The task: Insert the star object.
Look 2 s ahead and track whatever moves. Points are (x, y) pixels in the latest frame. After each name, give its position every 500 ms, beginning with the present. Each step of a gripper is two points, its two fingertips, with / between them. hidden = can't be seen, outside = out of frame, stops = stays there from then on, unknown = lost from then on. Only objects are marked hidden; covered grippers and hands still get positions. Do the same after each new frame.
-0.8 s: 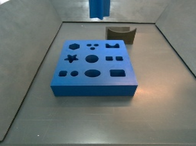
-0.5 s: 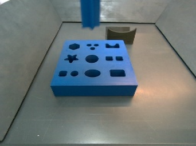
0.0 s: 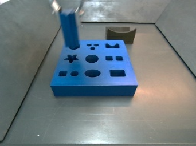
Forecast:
blue star peg: (70, 30) (64, 42) (66, 45) (68, 44) (65, 50)
blue shape-sorting board: (94, 67) (94, 67) (94, 67) (93, 66) (89, 66)
robot gripper: (61, 24)/(78, 24) (56, 37)/(71, 38) (58, 40)/(73, 41) (60, 40)/(75, 41) (58, 46)/(73, 48)

